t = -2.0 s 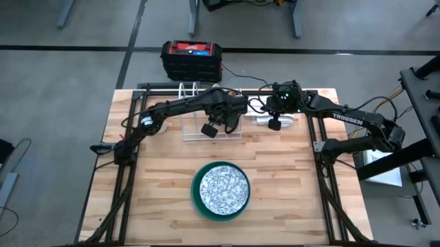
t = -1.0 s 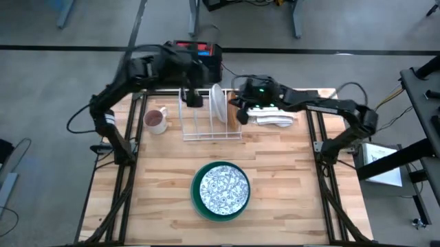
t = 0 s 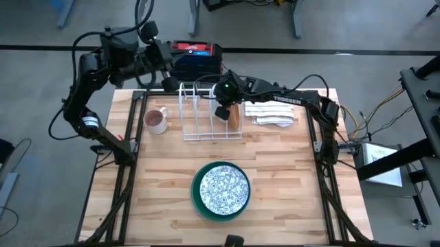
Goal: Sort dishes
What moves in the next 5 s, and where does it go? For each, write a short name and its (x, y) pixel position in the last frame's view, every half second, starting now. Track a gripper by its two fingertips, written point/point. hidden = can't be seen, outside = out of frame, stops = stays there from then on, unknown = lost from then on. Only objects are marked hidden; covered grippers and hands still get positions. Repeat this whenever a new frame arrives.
robot's left gripper: (188, 52)/(188, 52) (188, 54)/(188, 54) (188, 54)/(188, 54) (192, 71)/(192, 71) (201, 135)/(201, 135) (201, 169)/(201, 169) (206, 179)/(206, 179) (209, 193)/(209, 193) (210, 197)/(210, 197) (211, 197)/(211, 197) (213, 197)/(213, 197)
robot's right gripper: (216, 100)/(216, 100) (215, 105)/(215, 105) (218, 112)/(218, 112) (229, 109)/(229, 109) (252, 132)/(252, 132) (259, 153)/(259, 153) (253, 162)/(253, 162) (246, 172)/(246, 171) (240, 180)/(241, 174) (239, 182)/(240, 172) (241, 178)/(243, 168)

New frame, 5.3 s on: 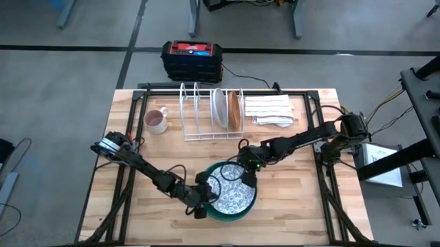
floral patterned plate: (231, 189) (231, 188) (231, 187) (231, 184) (233, 169) (232, 150) (230, 113) (220, 97) (213, 96) stops
dark green plate: (228, 190) (228, 189) (228, 189) (229, 187) (231, 182) (232, 178) stops
robot's left gripper: (215, 196)/(215, 196) (215, 193)/(215, 193) (216, 191)/(216, 191) (215, 192)/(215, 192) (212, 193)/(212, 193) (210, 192)/(210, 192) (200, 184)/(200, 184) (196, 182)/(196, 182) (187, 182)/(187, 182) stops
robot's right gripper: (240, 179)/(242, 169) (236, 184)/(237, 176) (234, 185)/(234, 180) (233, 174)/(233, 173) (241, 167)/(241, 166) (241, 143)/(240, 143) (235, 116)/(235, 115) (221, 102)/(220, 102) (211, 100)/(211, 100) stops

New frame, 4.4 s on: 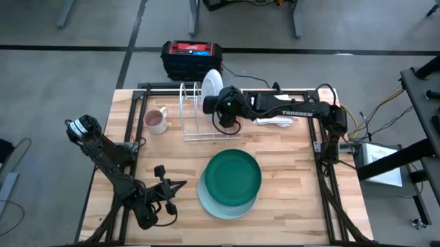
floral patterned plate: (212, 96) (213, 98) (214, 101) (213, 102) (212, 103) (211, 104) (209, 104) (208, 105) (207, 107) stops
robot's right gripper: (211, 100)/(210, 100) (212, 102)/(212, 102) (213, 105)/(212, 105) (212, 107)/(211, 107) (211, 108)/(210, 108) (210, 108)/(210, 108) (208, 107)/(207, 107) (207, 109)/(206, 109) (207, 109)/(206, 109) (206, 112)/(205, 112) (205, 114)/(204, 114)

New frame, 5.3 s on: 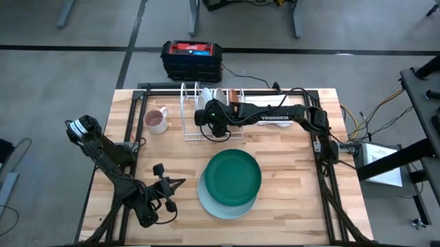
robot's left gripper: (185, 180)/(185, 180) (185, 180)/(185, 180) (185, 180)/(185, 180) (185, 180)/(185, 180) (185, 180)/(185, 180) (185, 180)/(185, 180) (185, 180)/(185, 180) (185, 180)/(185, 180) (186, 176)/(186, 176) (195, 180)/(195, 180) (198, 179)/(198, 179)
robot's right gripper: (205, 114)/(205, 114) (205, 116)/(204, 116) (205, 116)/(203, 116) (205, 116)/(203, 116) (203, 114)/(201, 114) (199, 109)/(197, 109) (196, 106)/(194, 106) (199, 97)/(198, 97) (223, 75)/(223, 74) (249, 105)/(249, 105) (255, 127)/(255, 126)

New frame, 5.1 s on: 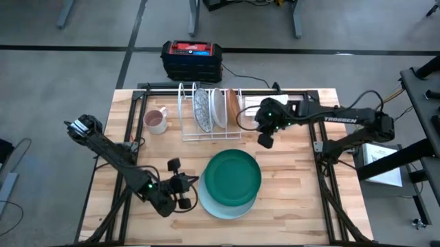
dark green plate: (232, 178) (232, 178) (232, 178) (232, 178) (232, 178) (232, 178) (232, 178) (234, 178) (237, 179) (236, 163) (230, 138)
robot's left gripper: (199, 178)/(199, 178) (202, 175)/(202, 175) (202, 174)/(202, 174) (202, 173)/(202, 173) (201, 173)/(201, 173) (202, 173)/(202, 173) (202, 173)/(202, 173) (202, 173)/(202, 173) (202, 173)/(202, 173) (202, 178)/(202, 178) (201, 190)/(201, 190)
robot's right gripper: (256, 130)/(256, 129) (257, 143)/(257, 143) (253, 151)/(254, 148) (252, 153)/(254, 147) (250, 157)/(252, 151) (249, 157)/(251, 151) (246, 161)/(249, 155) (246, 160)/(247, 157) (244, 156)/(244, 156) (246, 146)/(246, 145) (243, 112)/(243, 111)

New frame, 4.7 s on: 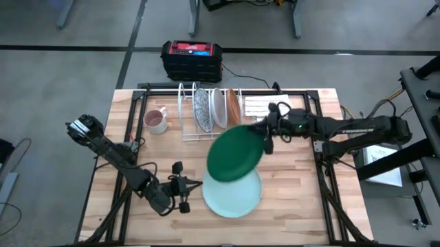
dark green plate: (236, 153) (226, 128) (219, 109) (212, 91) (203, 84) (199, 88) (196, 96) (195, 102) (195, 106) (195, 107) (192, 108)
robot's left gripper: (202, 182)/(202, 182) (198, 190)/(198, 190) (197, 189)/(197, 189) (197, 189)/(197, 189) (196, 189)/(196, 189) (193, 189)/(193, 189) (191, 186)/(191, 186) stops
robot's right gripper: (247, 129)/(247, 129) (238, 105)/(238, 105) (226, 93)/(226, 93) (220, 91)/(220, 90) (206, 86)/(206, 86) (199, 94)/(199, 94) (196, 104)/(196, 104) (195, 111)/(195, 112) (194, 115)/(194, 115) (193, 118)/(193, 118) (193, 119)/(192, 119)

